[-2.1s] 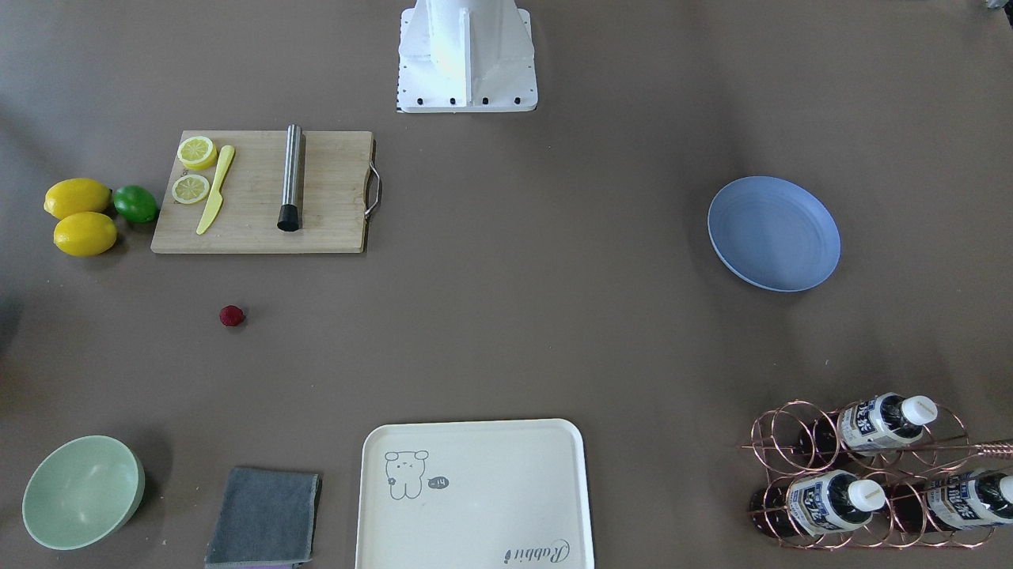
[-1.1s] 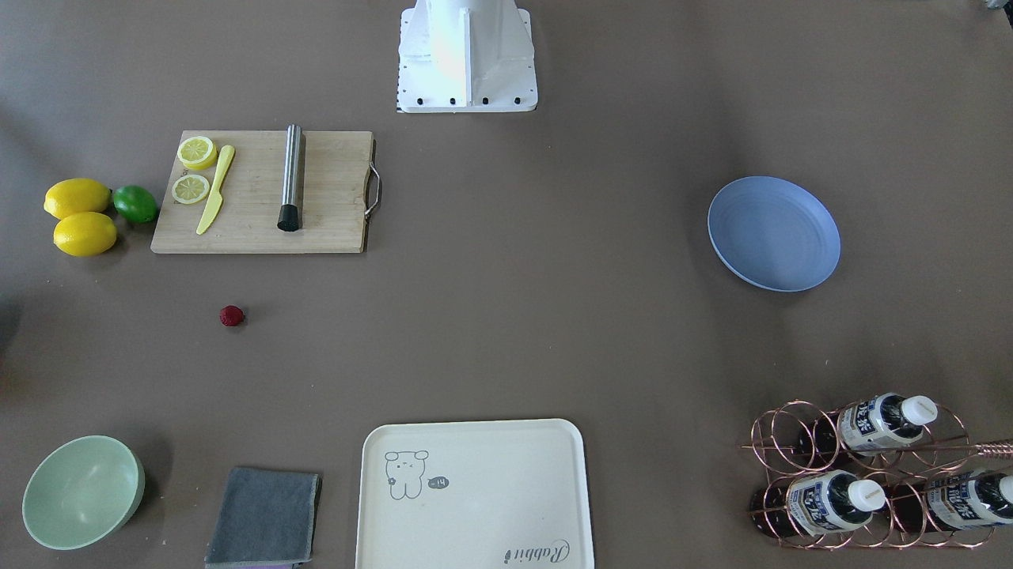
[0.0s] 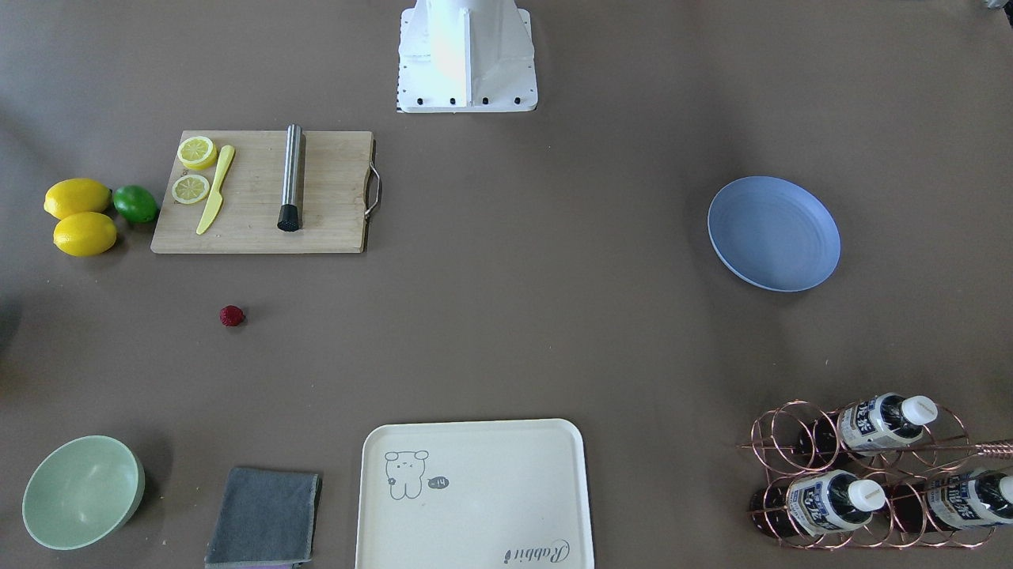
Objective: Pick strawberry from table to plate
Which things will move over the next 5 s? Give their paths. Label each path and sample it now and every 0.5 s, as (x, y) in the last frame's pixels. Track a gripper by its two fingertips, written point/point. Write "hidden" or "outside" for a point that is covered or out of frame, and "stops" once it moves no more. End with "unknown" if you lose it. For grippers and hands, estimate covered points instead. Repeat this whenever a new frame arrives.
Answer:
blue plate: (774, 234) (774, 234) (774, 234) (774, 234) (774, 234) (774, 234) (772, 234) (766, 233) (713, 249) (636, 274) (565, 295)
robot's left gripper: outside outside outside (982, 269)/(928, 251) (892, 260)/(850, 243) (843, 256)/(806, 240) (834, 254)/(807, 243) (824, 249)/(815, 245) (803, 260)/(801, 259) (739, 295)/(737, 294) (619, 303)/(617, 302)

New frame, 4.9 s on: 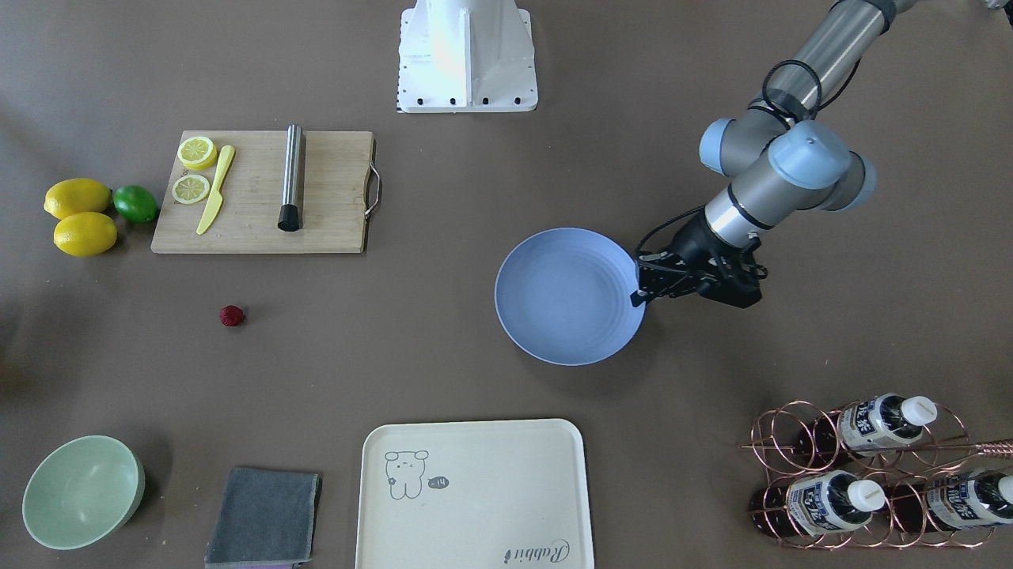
blue plate: (570, 296) (531, 292) (491, 289) (470, 288) stops
red strawberry: (233, 316) (233, 316) (233, 316) (233, 316) (233, 316) (233, 316) (233, 316) (233, 316) (235, 316) (240, 315) (327, 299)
robot's left gripper: (638, 304)/(636, 304) (551, 290)/(549, 289) (541, 292)/(534, 291) (615, 298)/(572, 288) (786, 294)/(731, 278) (1011, 273)/(946, 253) outside outside stops
robot's right gripper: outside outside outside (6, 297)/outside (125, 315)/(60, 317) (214, 317)/(154, 315) (256, 312)/(201, 310) (261, 315)/(211, 313) (256, 318)/(215, 316) (256, 316)/(236, 316) (325, 312)/(306, 309)

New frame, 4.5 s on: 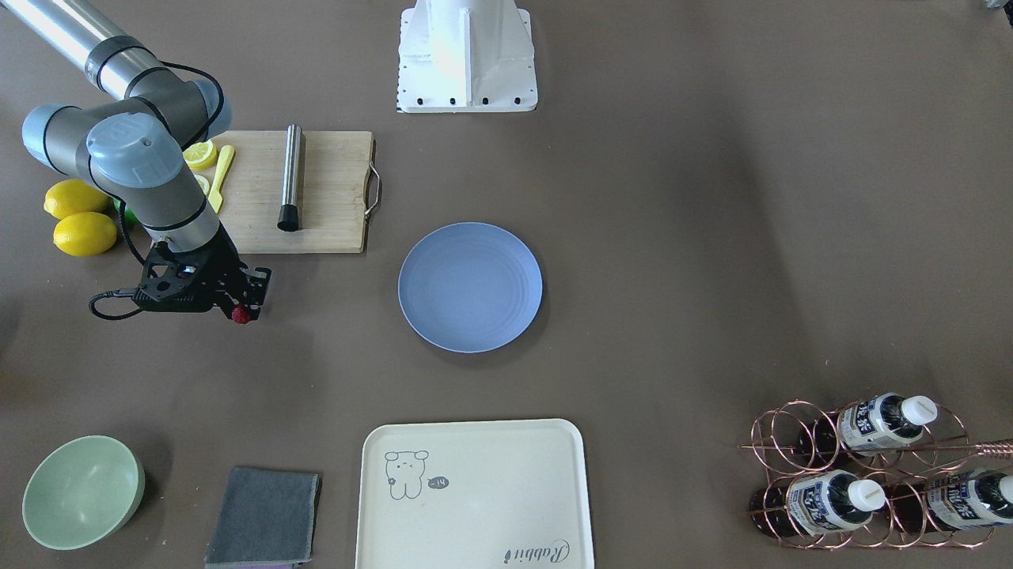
red strawberry: (241, 315) (329, 299) (415, 283) (440, 281) (464, 280) (463, 283) stops
robot's right gripper: (257, 316)/(237, 316) (327, 311)/(308, 309) (429, 289)/(410, 286) (471, 283)/(453, 280) (474, 287)/(457, 284) (473, 289)/(455, 286) (475, 292)/(458, 288) (485, 296)/(450, 288) (489, 296)/(436, 285) (392, 318)/(331, 305) (200, 328)/(129, 321)

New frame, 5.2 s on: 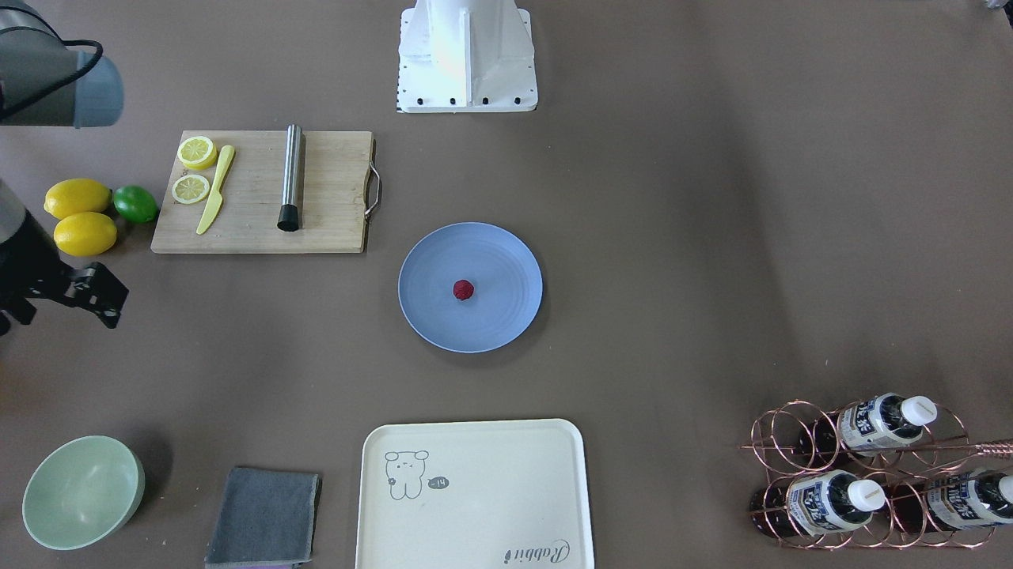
robot's right gripper: (115, 321)/(37, 318) outside outside outside stops

